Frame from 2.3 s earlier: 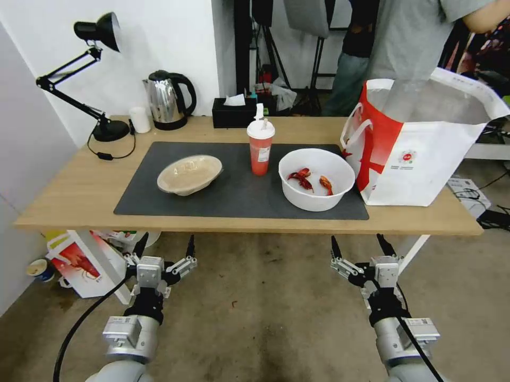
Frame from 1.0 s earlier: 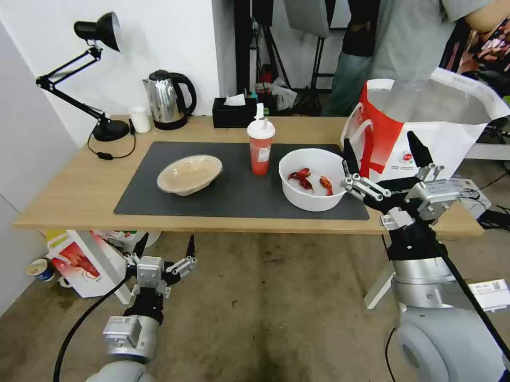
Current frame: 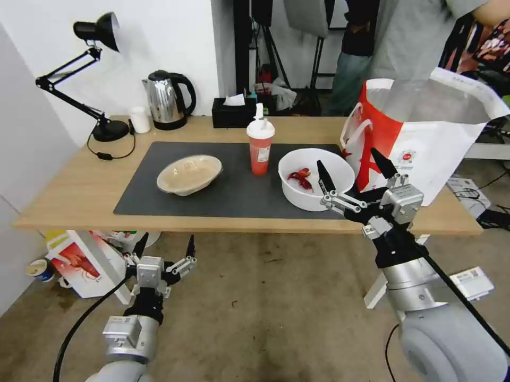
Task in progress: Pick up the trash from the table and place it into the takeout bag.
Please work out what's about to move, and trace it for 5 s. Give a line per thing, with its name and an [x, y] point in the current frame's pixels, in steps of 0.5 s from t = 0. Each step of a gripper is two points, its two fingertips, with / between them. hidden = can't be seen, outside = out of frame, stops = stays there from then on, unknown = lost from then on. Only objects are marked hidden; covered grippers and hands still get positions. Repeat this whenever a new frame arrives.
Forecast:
robot's right gripper: [371, 149]/[319, 162] [364, 140]/[319, 155] [326, 144]/[289, 167] [304, 146]/[273, 169] [316, 138]/[286, 159] [316, 156]/[288, 178] [315, 165]/[289, 187] [317, 163]/[291, 183] [311, 166]/[286, 185] [308, 169]/[284, 188] [303, 174]/[280, 191]

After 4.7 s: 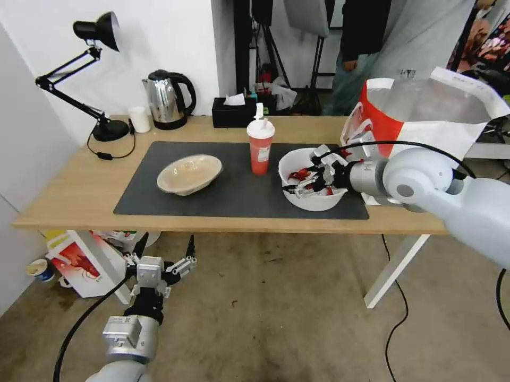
white plastic bowl with crayfish shells: [316, 179] [316, 179] [316, 179] [316, 179] [314, 178] [309, 177] [306, 176] [310, 175] [319, 166] [316, 151] [303, 139]
robot's right gripper: [306, 170]/[283, 188] [298, 173]/[275, 191] [294, 173]/[272, 192] [296, 173]/[274, 191] [289, 179]/[275, 191] [282, 187]/[279, 189] [281, 189]/[281, 189] [283, 186]/[283, 186] [294, 167]/[294, 167] [289, 154]/[289, 154] [275, 144]/[275, 145]

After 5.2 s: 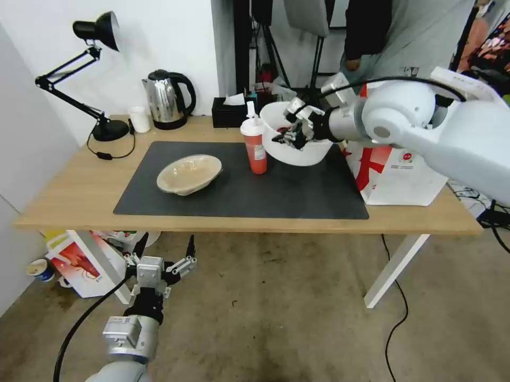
white plastic bowl with crayfish shells: [298, 134] [306, 102] [323, 91] [340, 72] [360, 57] [385, 61] [406, 63] [419, 68] [426, 85] [426, 92] hidden
robot's right gripper: [273, 137]/[273, 137] [278, 107]/[278, 107] [293, 94]/[293, 94] [308, 74]/[308, 74] [325, 58]/[325, 58] [351, 62]/[351, 63] [374, 63]/[374, 63] [389, 68]/[389, 68] [395, 86]/[394, 86] [395, 91]/[392, 95] [403, 82]/[384, 99]

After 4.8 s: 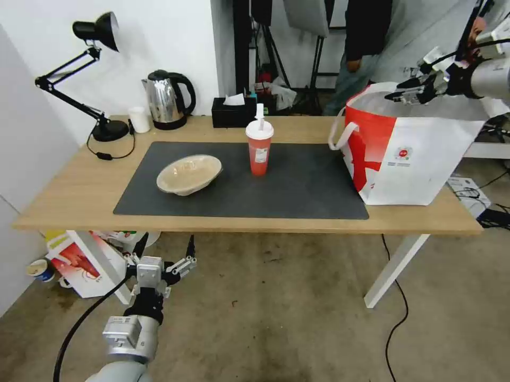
robot's right gripper: [399, 86]/[386, 97] [406, 65]/[377, 90] [391, 18]/[352, 43] [386, 15]/[335, 36] [407, 64]/[348, 80] [419, 130]/[359, 138] [438, 172]/[372, 172] [428, 200]/[364, 197] [397, 231]/[339, 233] [393, 237]/[336, 239] [394, 237]/[337, 238]

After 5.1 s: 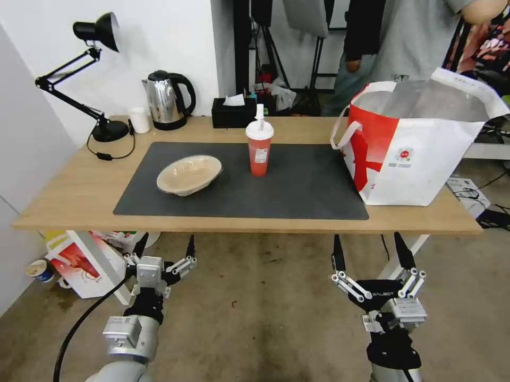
robot's right gripper: [394, 237]/[337, 238] [354, 175]/[304, 189] [327, 155]/[286, 170] [311, 150]/[274, 164] [301, 152]/[267, 164] [298, 146]/[265, 156] [295, 144]/[263, 154] [289, 144]/[258, 154] [286, 146]/[255, 156] [283, 147]/[253, 155] [282, 145]/[252, 153]

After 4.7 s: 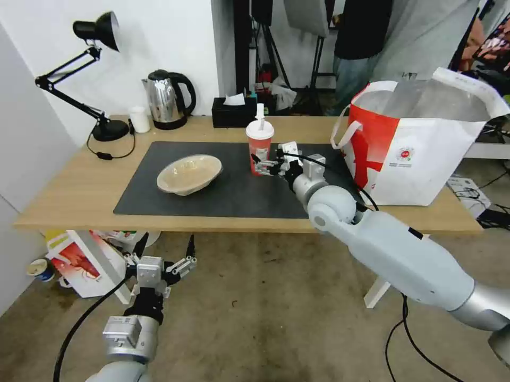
red drink cup with white lid and straw: [259, 145] [259, 145] [259, 145] [259, 145] [260, 144] [262, 143] [264, 141] [266, 139] [275, 129] [294, 109] [321, 81]
robot's right gripper: [281, 146]/[252, 154] [281, 145]/[252, 152] [279, 146]/[251, 153] [274, 146]/[247, 153] [270, 147]/[253, 152] [267, 149]/[260, 151] [264, 151]/[262, 152] [265, 149]/[263, 149] [278, 135]/[276, 135] [288, 116]/[286, 117] [308, 87]/[305, 88]

